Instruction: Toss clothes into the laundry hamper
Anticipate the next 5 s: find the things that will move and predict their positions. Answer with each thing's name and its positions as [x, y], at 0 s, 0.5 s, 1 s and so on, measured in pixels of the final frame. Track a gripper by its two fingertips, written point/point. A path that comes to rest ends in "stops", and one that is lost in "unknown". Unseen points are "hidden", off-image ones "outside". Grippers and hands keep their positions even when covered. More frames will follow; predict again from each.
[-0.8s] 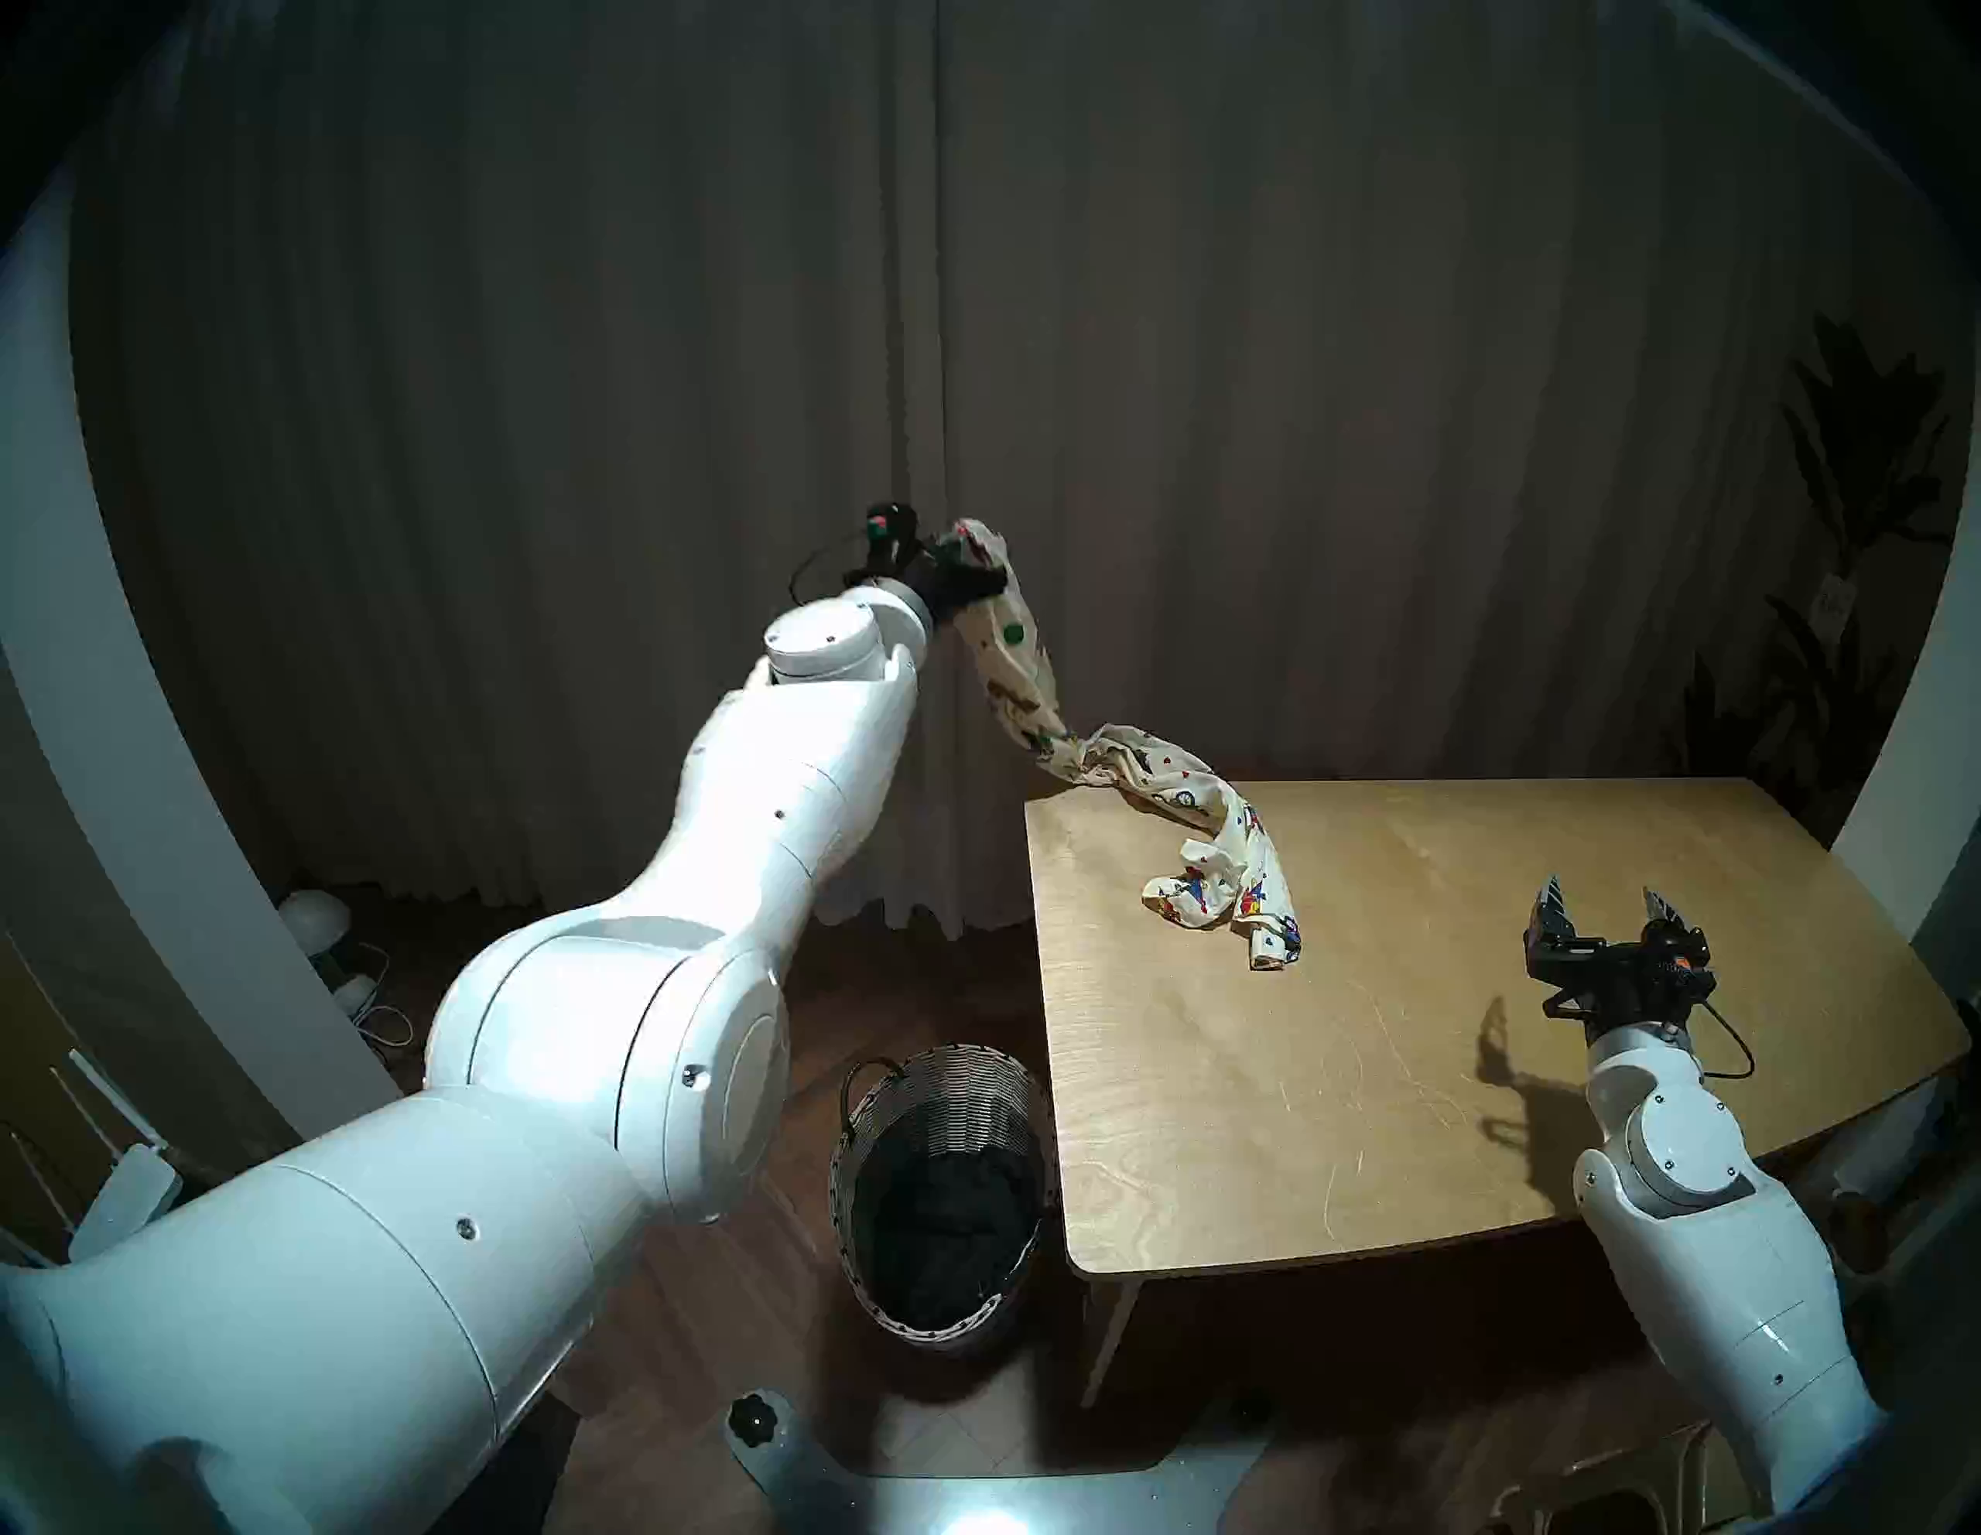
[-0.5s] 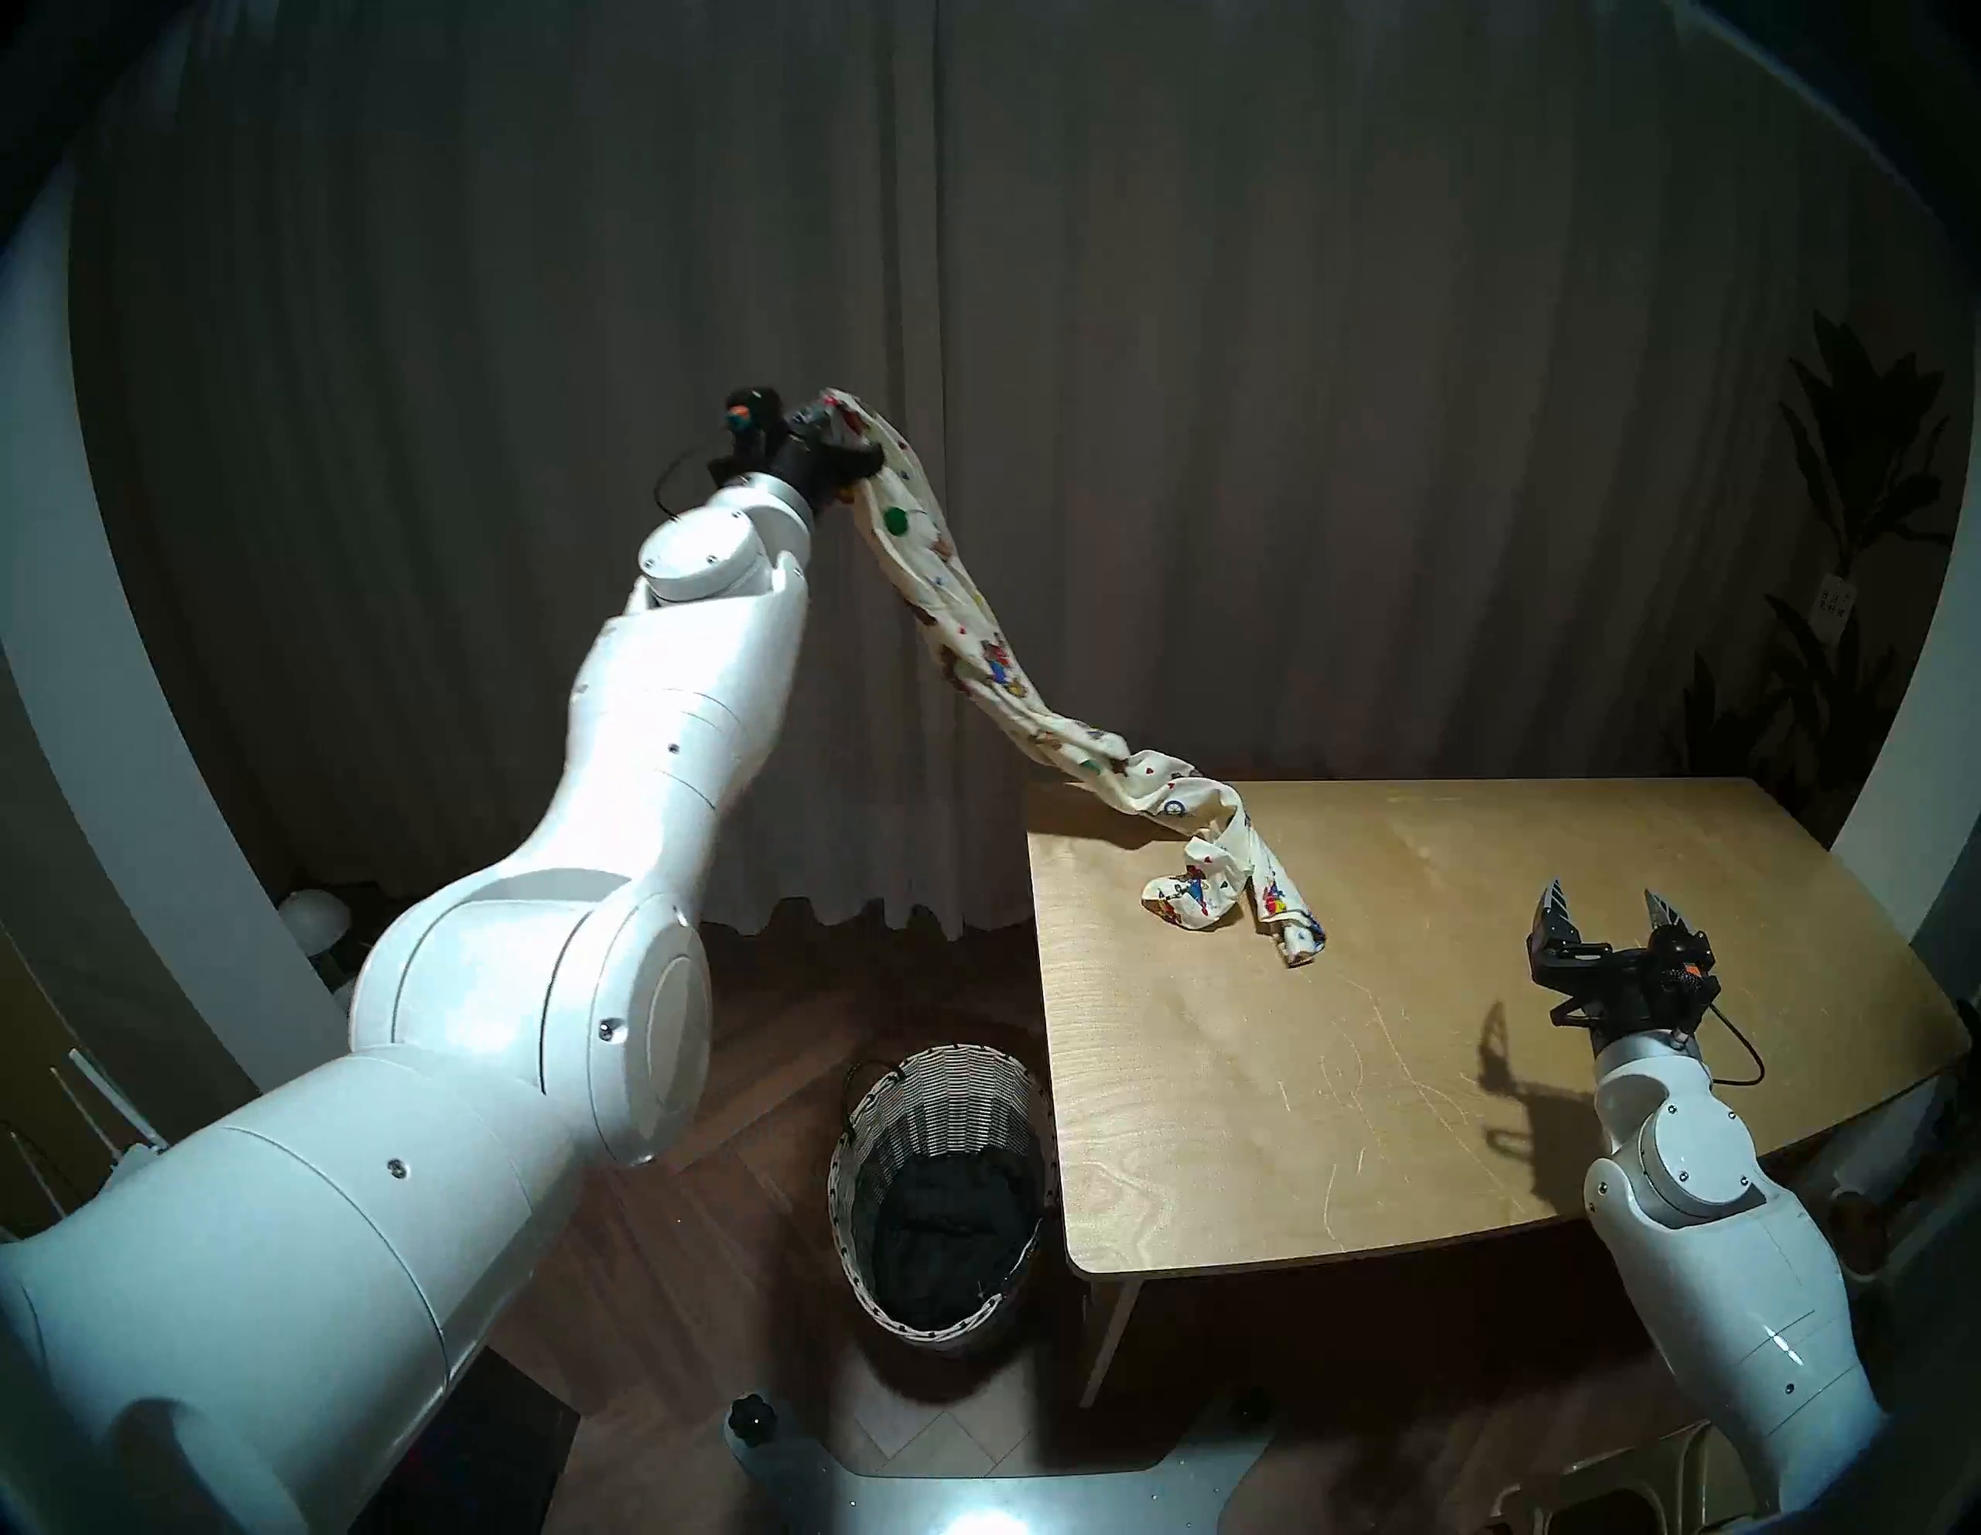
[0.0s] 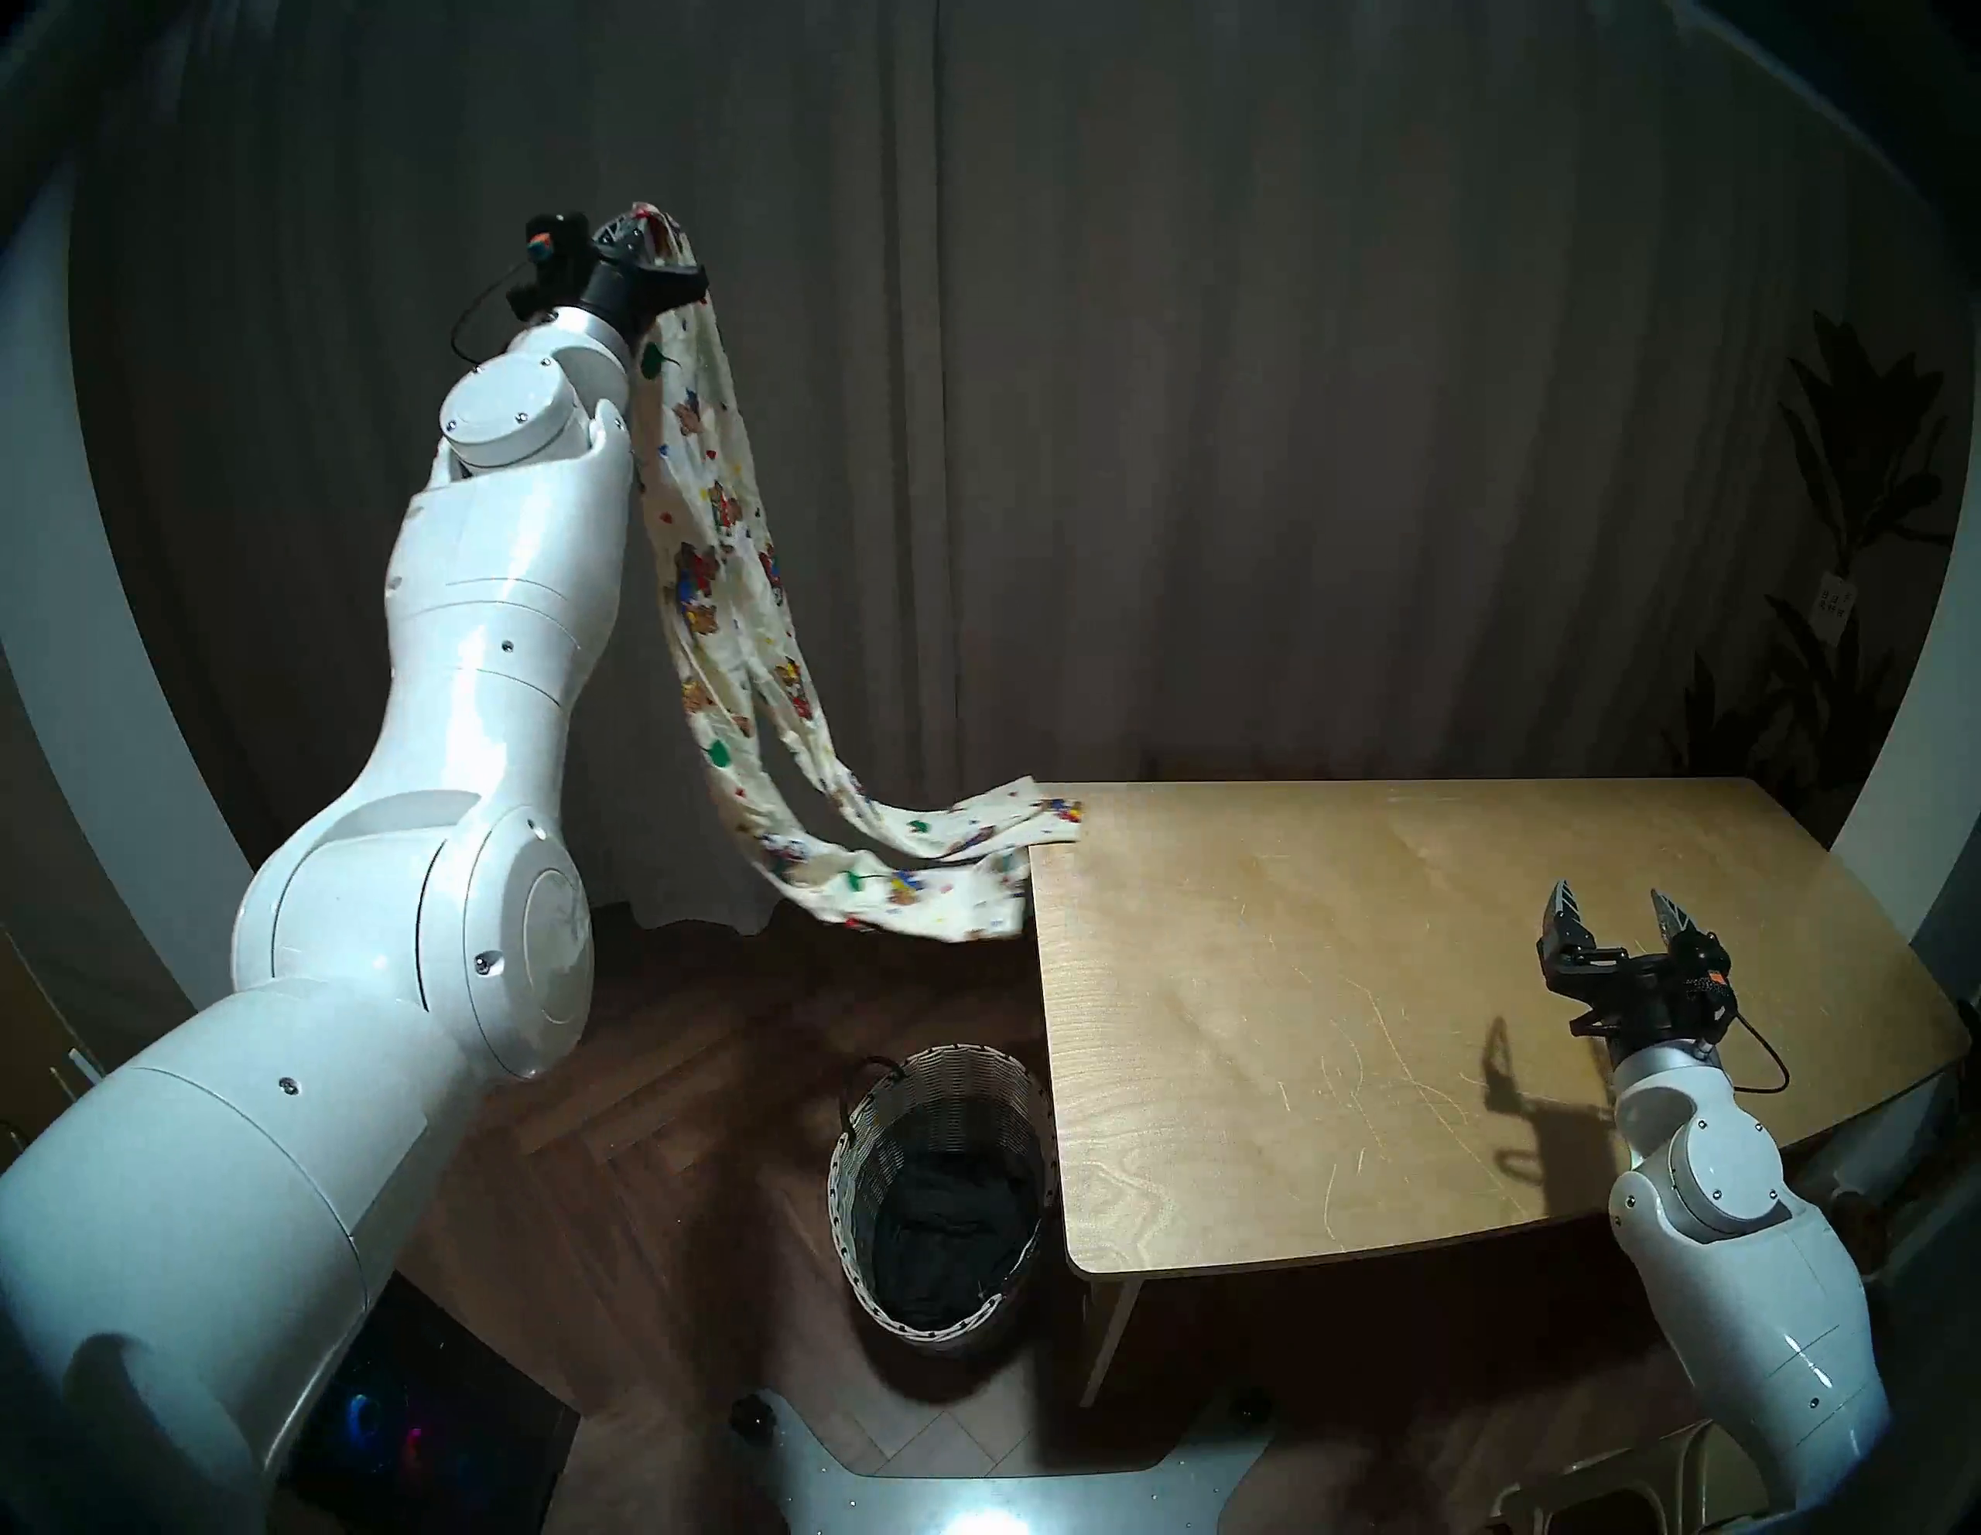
cream patterned pants: [783, 681] [716, 585] [727, 633] [750, 701] [757, 715] [826, 774] [880, 862] [870, 894] [922, 992] [924, 1073] [927, 1154]
robot's left gripper: [633, 205]/[635, 205] [683, 91]/[685, 91] [615, 138]/[617, 138] [633, 273]/[636, 273] [673, 310]/[676, 310] [725, 326]/[728, 325] [779, 480]/[782, 480] [842, 586]/[844, 586] [874, 742]/[877, 742] [892, 856]/[895, 856] [891, 990]/[893, 990]

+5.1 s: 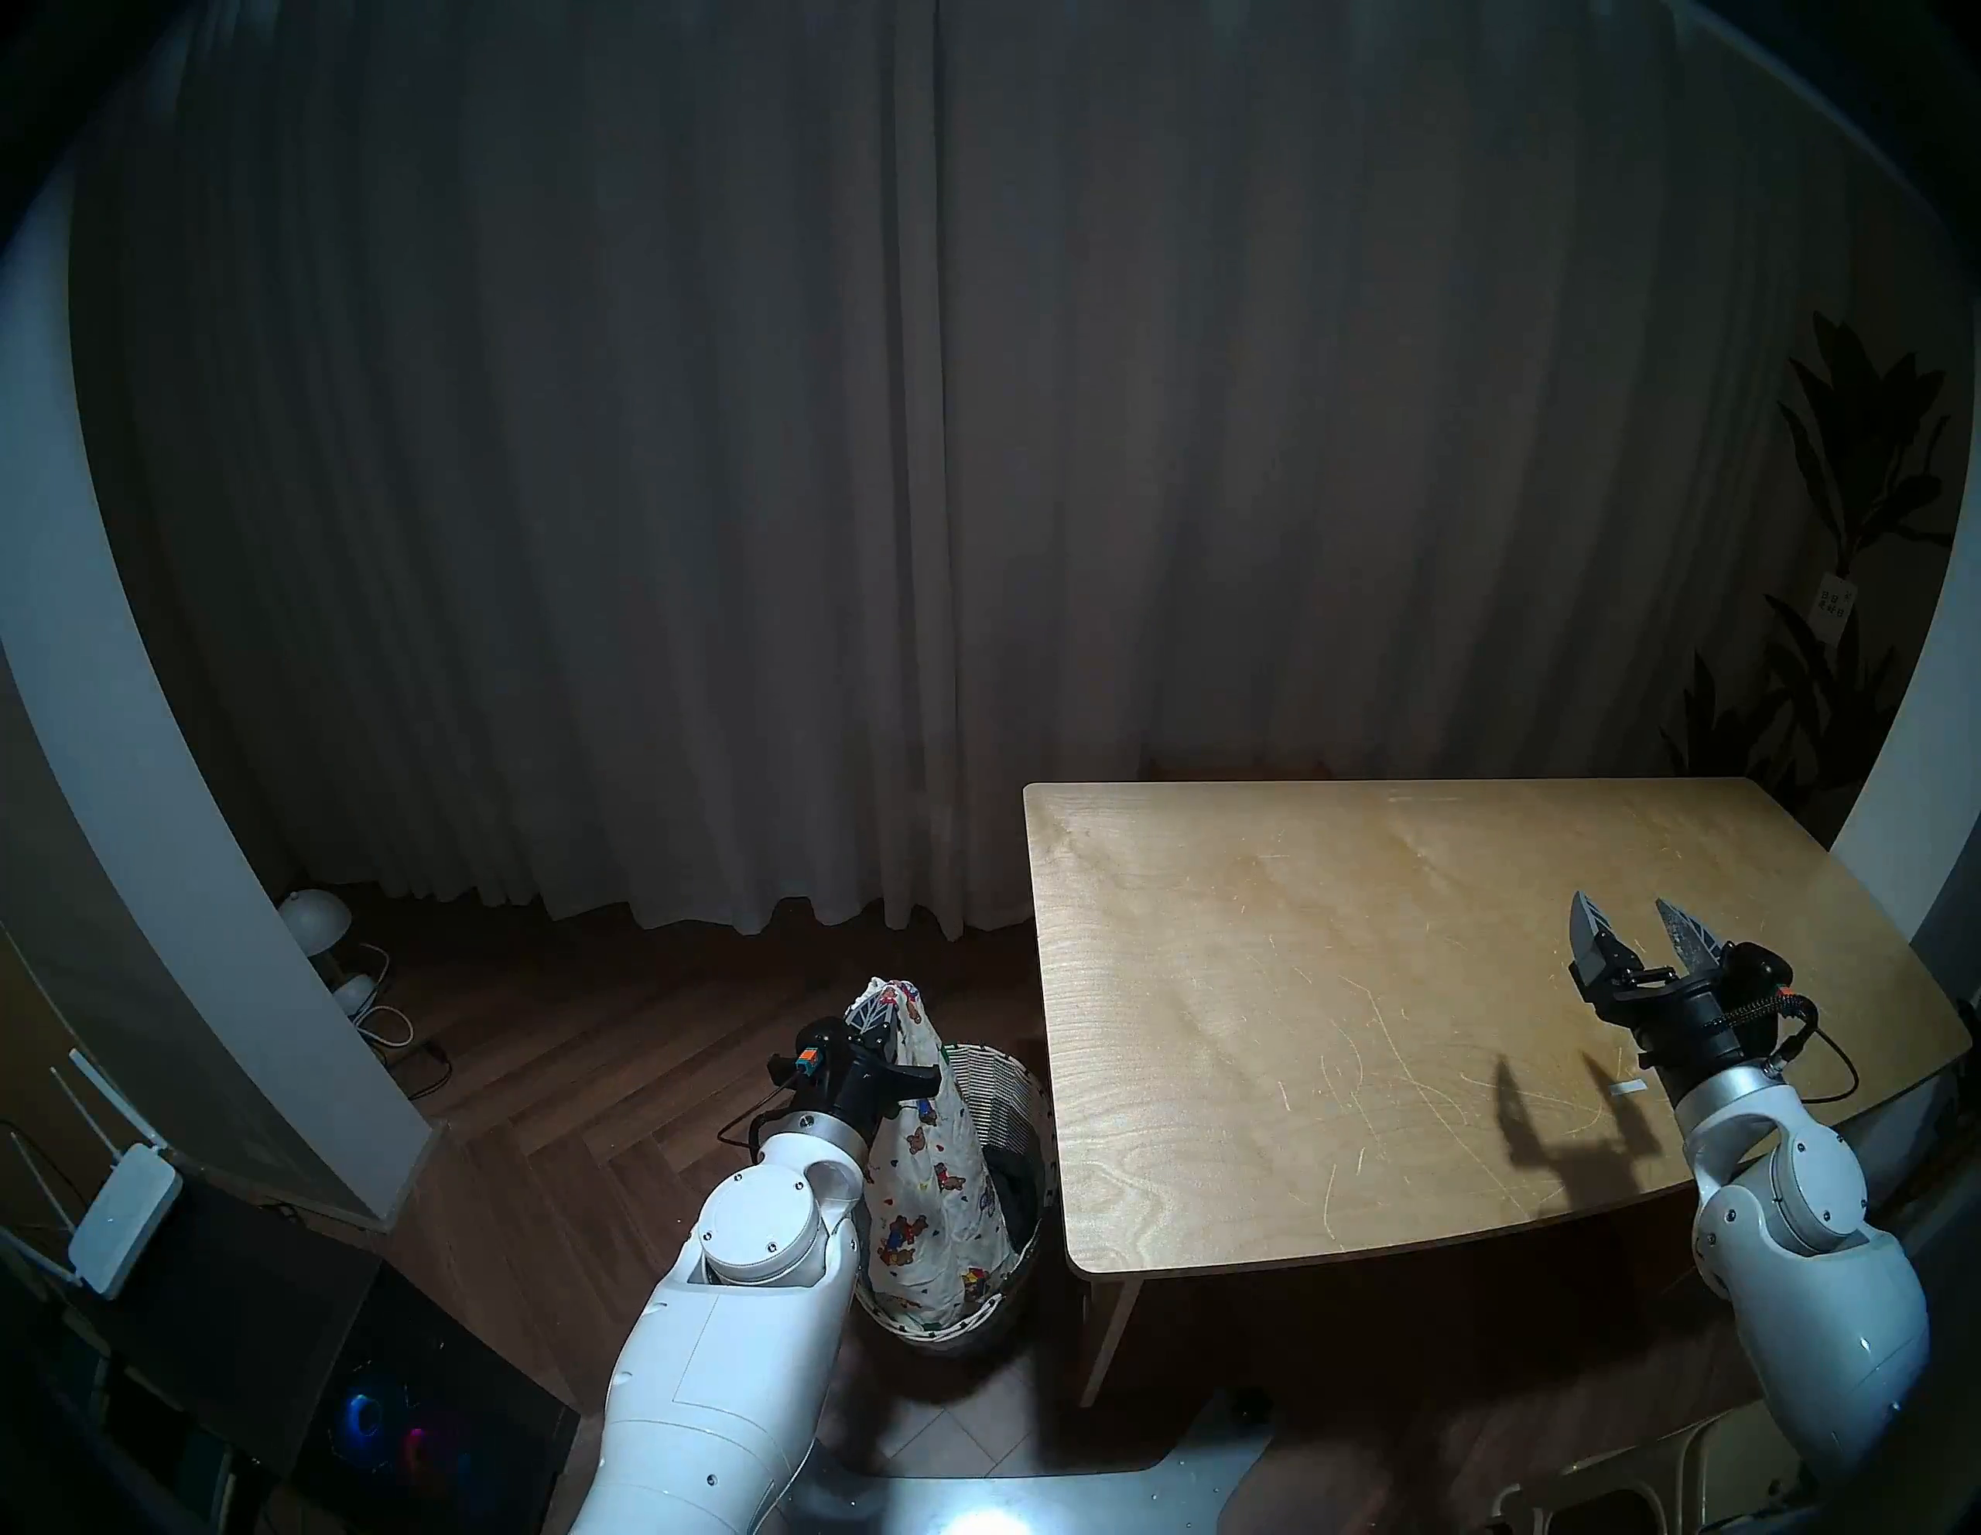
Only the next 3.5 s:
cream patterned pants: [929, 1170] [929, 1170] [918, 1165] [923, 1179] [932, 1197] [941, 1216] [941, 1237] [944, 1241]
robot's left gripper: [888, 995]/[891, 995] [891, 990]/[893, 990] [862, 950]/[865, 951] [887, 1019]/[889, 1019] [915, 1104]/[916, 1104] [918, 1104]/[920, 1105] [910, 1101]/[928, 1106] [901, 1036]/[916, 1039]

